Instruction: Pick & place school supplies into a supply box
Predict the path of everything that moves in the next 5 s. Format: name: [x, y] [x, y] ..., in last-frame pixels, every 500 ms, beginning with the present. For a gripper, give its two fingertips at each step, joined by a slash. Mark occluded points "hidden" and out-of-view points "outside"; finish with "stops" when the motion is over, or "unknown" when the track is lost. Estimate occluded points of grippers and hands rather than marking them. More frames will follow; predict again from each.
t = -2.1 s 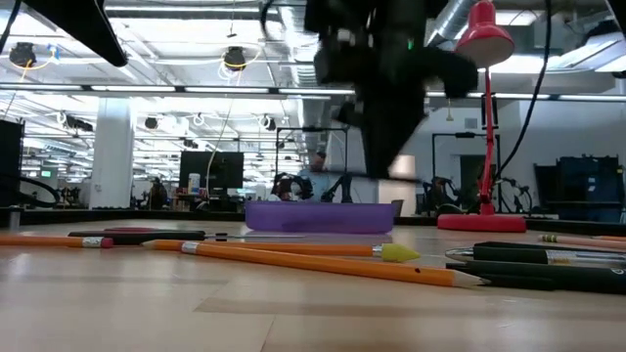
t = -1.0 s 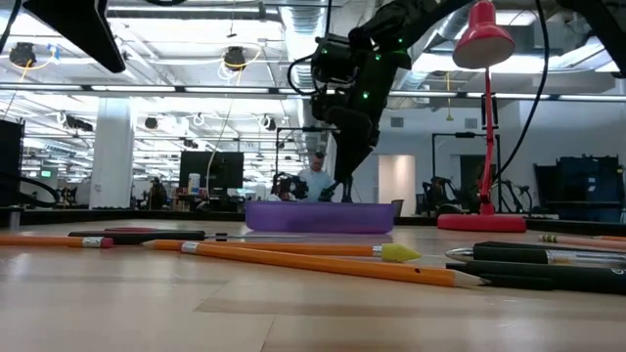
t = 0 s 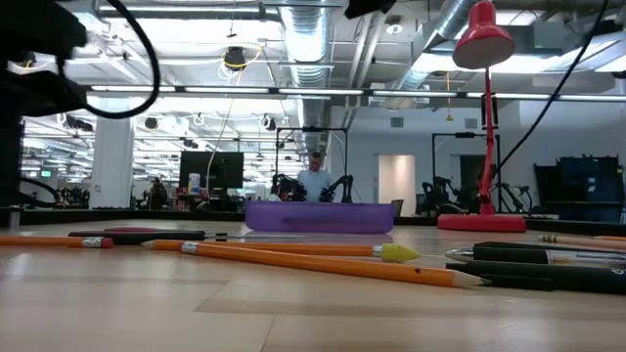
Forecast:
black pen with clip: hidden hidden hidden hidden [51, 160] [200, 121] [285, 176] [315, 214] [325, 224] stops
robot's left gripper: outside outside outside outside outside [205, 118]/[204, 118] [280, 148]/[280, 148] [307, 166]/[307, 166] [307, 101]/[305, 100] [281, 39]/[279, 34] [279, 25]/[276, 18]
robot's right gripper: [352, 6]/[348, 16] [358, 4]/[355, 13] [360, 4]/[357, 14] [360, 4]/[357, 14] [373, 14]/[369, 23] [410, 51]/[404, 60] [444, 75]/[440, 85] [506, 94]/[506, 101] [602, 103]/[606, 109] outside outside

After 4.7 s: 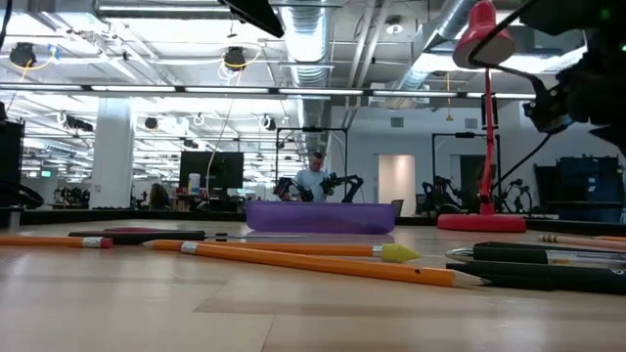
pale pink pencil: [604, 243] [604, 243] [603, 243] [597, 243] [582, 243] [530, 245] [463, 247] [437, 247] stops
robot's left gripper: [280, 34]/[278, 29] [278, 20]/[275, 12] [275, 11]/[273, 2] [266, 13]/[264, 5] [257, 23]/[255, 16] [250, 29]/[249, 23] [243, 34]/[241, 28] [244, 35]/[242, 30] [228, 39]/[226, 35] [226, 40]/[224, 36] [223, 38]/[221, 35]
robot's right gripper: outside outside outside outside outside [531, 233]/[531, 233] [513, 223]/[513, 223] [451, 205]/[452, 210] [394, 211]/[397, 217] [378, 228]/[381, 231] [374, 234]/[376, 236]

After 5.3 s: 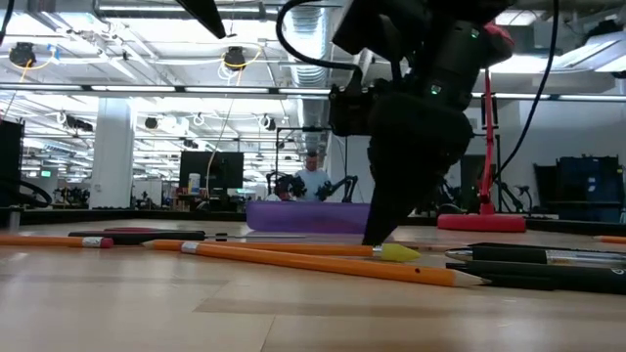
pale pink pencil: [437, 247] [432, 247] [426, 246] [403, 239] [414, 243] [428, 248] [428, 248] [428, 248] [423, 248] [415, 247] [406, 247]
robot's right gripper: [378, 261]/[379, 259] [407, 266]/[407, 266] [399, 260]/[399, 260] [387, 231]/[387, 231] [366, 178]/[366, 178] [422, 190]/[411, 191] [454, 218]/[432, 218] [470, 252]/[451, 251] [459, 262]/[458, 262] [448, 252]/[447, 252] [420, 230]/[419, 230]

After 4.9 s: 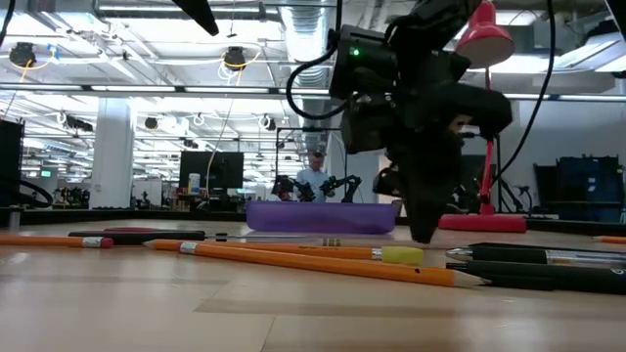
pale pink pencil: [403, 245] [417, 254] [417, 254] [417, 254] [417, 254] [419, 254] [428, 251] [428, 251] [429, 251] stops
orange pencil with yellow eraser cap: [284, 250] [284, 250] [284, 250] [284, 250] [284, 250] [287, 250] [301, 248] [299, 246] [299, 246] [296, 245] [300, 217]
robot's right gripper: [423, 240]/[423, 240] [412, 210]/[412, 210] [394, 183]/[382, 190] [372, 214]/[361, 219] [361, 201]/[350, 207] [382, 247]/[371, 249] [419, 260]/[409, 258] [413, 263]/[408, 261] [396, 261]/[392, 259] [399, 261]/[398, 260] [388, 212]/[388, 212]

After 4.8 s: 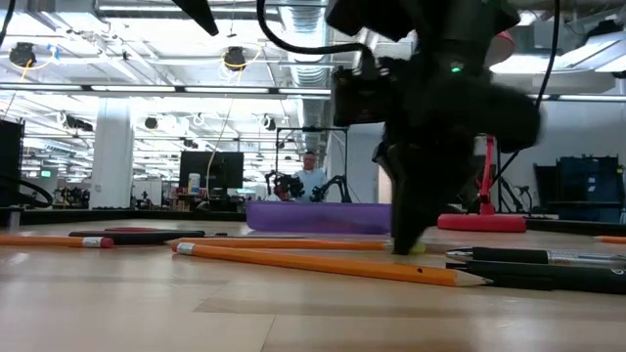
pale pink pencil: [430, 248] [434, 245] [434, 245] [434, 245] [434, 245] [434, 245] [434, 245] [438, 245] [432, 246] [406, 248] [359, 253]
orange pencil with yellow eraser cap: [294, 244] [309, 177] [324, 184] [329, 190] [327, 221] stops
robot's left gripper: [215, 35]/[213, 33] [215, 34]/[213, 33] [214, 35]/[213, 33] [215, 34]/[214, 33] [216, 34]/[215, 33] [225, 35]/[222, 31] [248, 94]/[244, 88] [286, 161]/[284, 155] [286, 180]/[284, 175] [266, 196]/[260, 193] [252, 248]/[246, 251]
robot's right gripper: [396, 248]/[396, 248] [393, 181]/[393, 181] [386, 190]/[386, 190] [373, 191]/[373, 191] [373, 181]/[378, 185] [358, 148]/[356, 158] [415, 215]/[415, 215] [465, 252]/[464, 249] [474, 265]/[473, 264] [415, 252]/[415, 252] [371, 235]/[371, 235]

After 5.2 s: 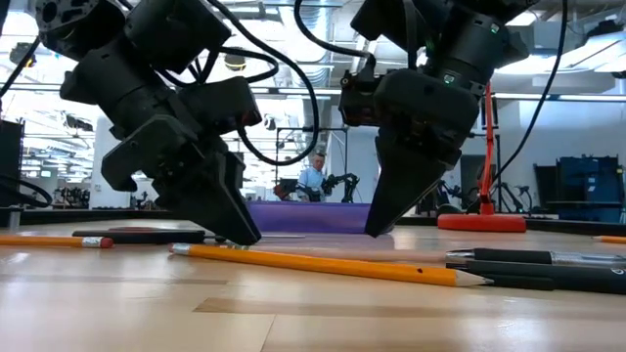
pale pink pencil: [340, 254] [344, 254] [339, 255] [332, 256] [326, 256] [323, 250] [319, 248] [314, 248] [317, 247] [343, 247] [344, 248]
orange pencil with red eraser: [331, 266] [327, 266] [322, 266] [317, 267] stops
robot's left gripper: [260, 242]/[256, 245] [254, 206]/[245, 205] [246, 211]/[235, 212] [237, 209]/[226, 209] [234, 209]/[222, 208] [204, 236]/[189, 240] [209, 260]/[195, 268] [204, 268]/[200, 271] [221, 254]/[221, 254] [260, 225]/[259, 225] [214, 246]/[214, 246]
robot's right gripper: [370, 233]/[370, 233] [376, 199]/[376, 199] [378, 199]/[373, 203] [402, 260]/[397, 260] [396, 263]/[395, 263] [367, 254]/[367, 254] [359, 251]/[359, 251] [349, 246]/[349, 246] [346, 244]/[347, 245] [347, 245]/[347, 245] [355, 248]/[355, 248]

